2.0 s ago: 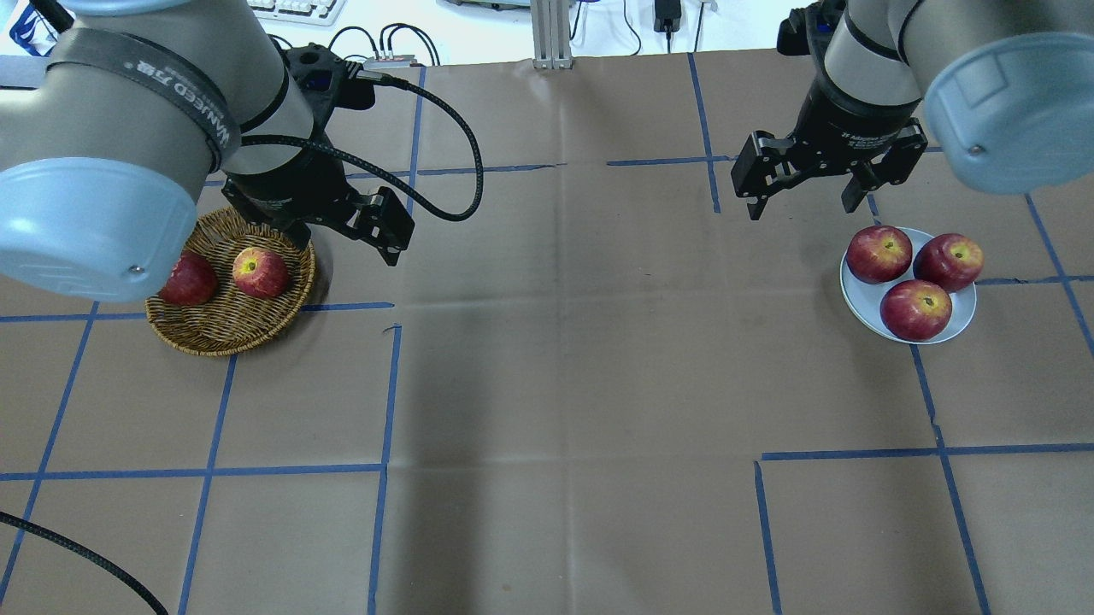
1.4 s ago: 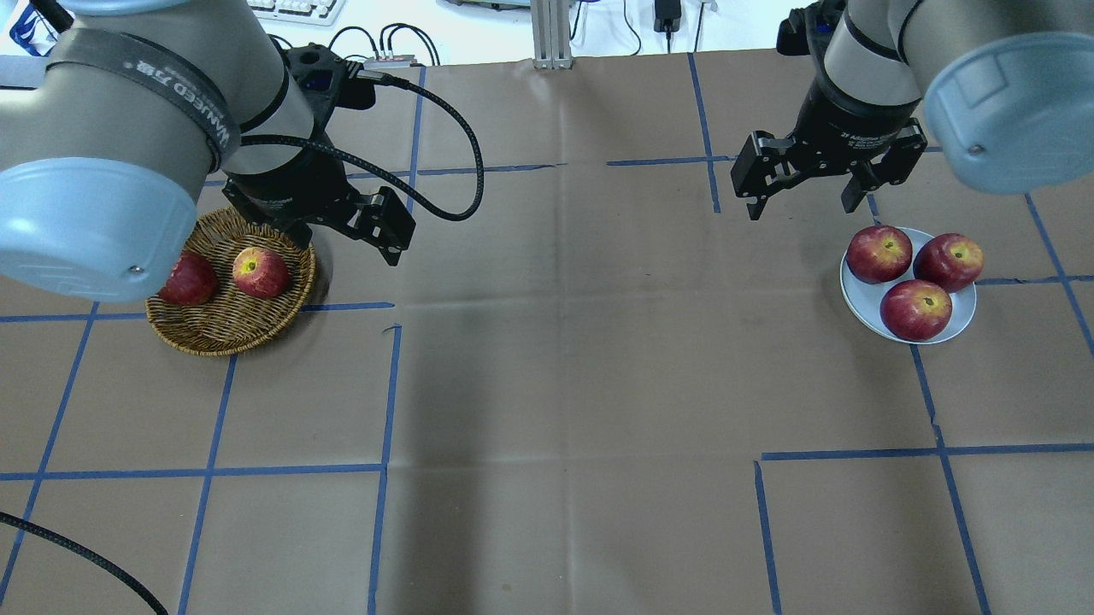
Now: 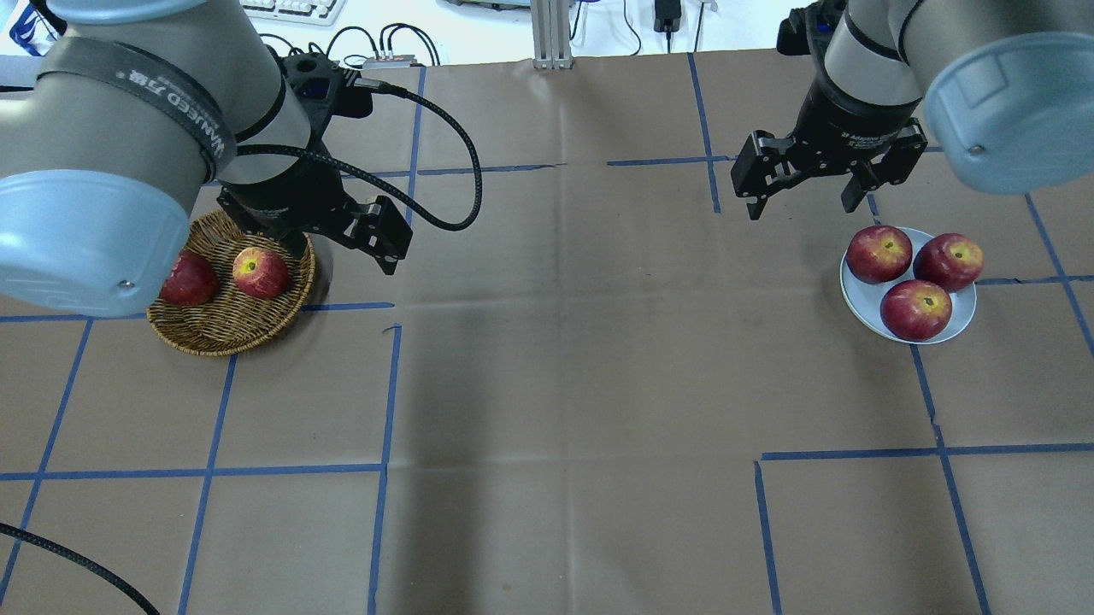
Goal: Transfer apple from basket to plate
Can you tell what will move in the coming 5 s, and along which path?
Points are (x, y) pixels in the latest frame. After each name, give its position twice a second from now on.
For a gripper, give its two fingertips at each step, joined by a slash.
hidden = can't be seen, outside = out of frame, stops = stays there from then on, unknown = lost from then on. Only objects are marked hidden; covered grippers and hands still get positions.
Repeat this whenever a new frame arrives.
red-yellow apple: (260, 272) (260, 272) (260, 272) (260, 272) (260, 272) (260, 272) (308, 264) (368, 254) (428, 245) (476, 261) (523, 279)
robot's left gripper: (306, 251)/(389, 266) (297, 262)/(381, 277) (255, 255)/(328, 273) (227, 236)/(281, 256) (229, 237)/(278, 258) (237, 254)/(283, 272) (250, 261)/(278, 273) (290, 230)/(323, 239) (411, 239)/(447, 243) (524, 278)/(559, 282) (546, 291)/(580, 294)

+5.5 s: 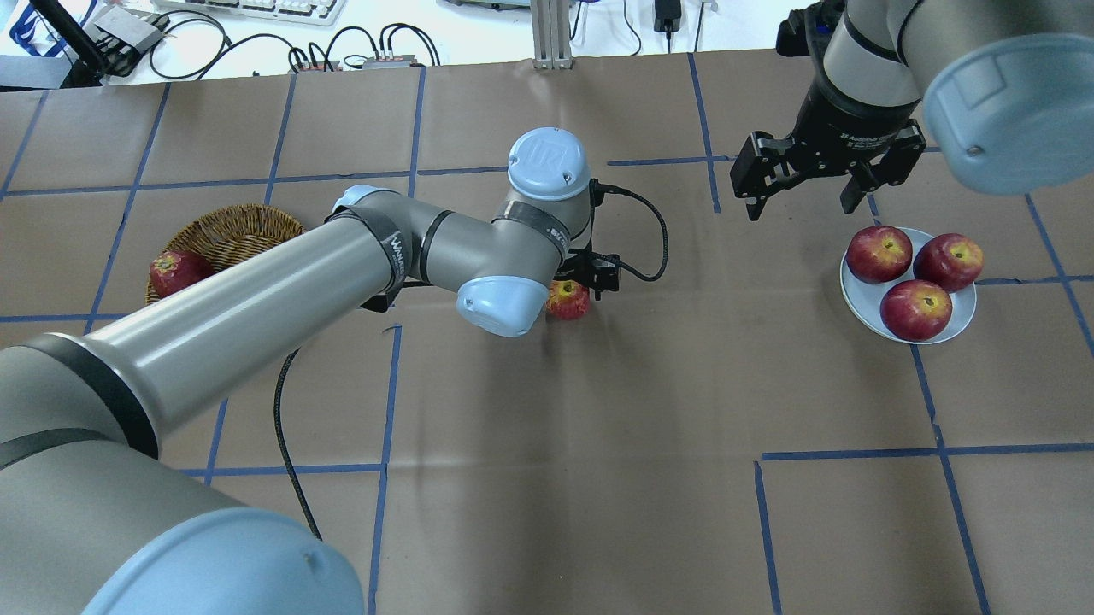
red-yellow apple: (568, 296) (568, 293) (568, 292) (568, 292) (568, 292) (568, 292) (568, 292) (565, 293) (595, 274) (659, 236) (759, 230)
robot's left gripper: (541, 287)/(591, 292) (526, 256)/(590, 261) (420, 205)/(493, 216) (273, 216)/(358, 227) (252, 235)/(338, 246) stops
robot's right gripper: (755, 212)/(841, 206) (755, 211)/(842, 205) (755, 211)/(841, 205) (731, 212)/(816, 208) (608, 228)/(684, 227) (539, 262)/(605, 264) (533, 286)/(592, 287) (537, 294)/(592, 295) (548, 284)/(585, 286) (615, 236)/(657, 238) (775, 223)/(820, 222)

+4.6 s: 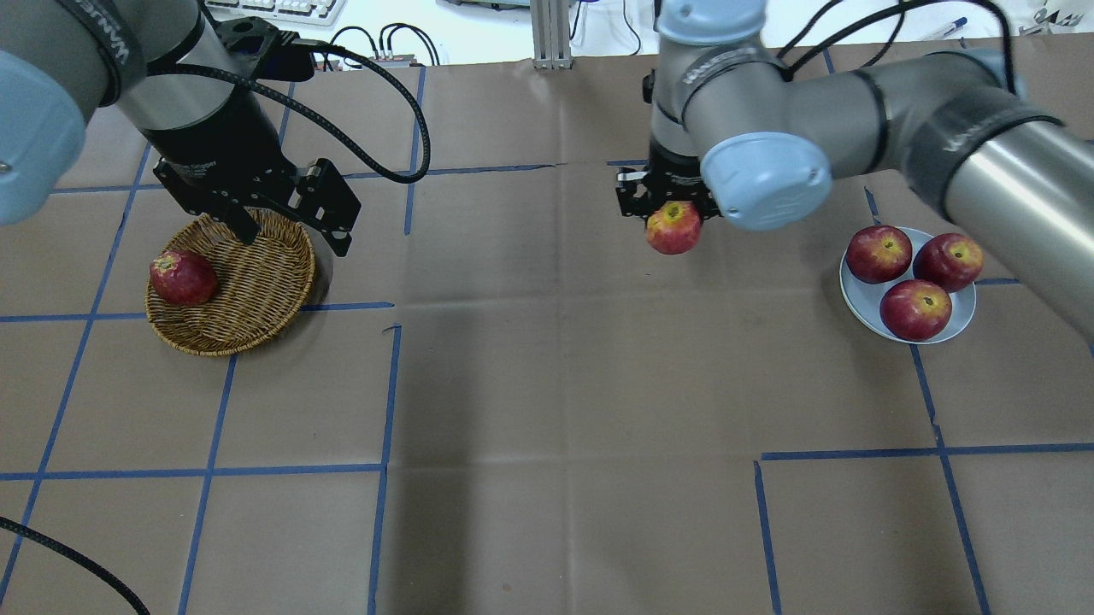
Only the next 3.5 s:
red-yellow apple: (673, 227) (784, 230) (894, 234) (951, 248) (945, 259) stops
robot's right gripper: (649, 229)/(692, 231) (812, 222)/(857, 220) (926, 226)/(971, 223) (919, 251)/(959, 248) (913, 261)/(953, 257) (914, 242)/(976, 236) (932, 206)/(1005, 199) (874, 203)/(957, 196)

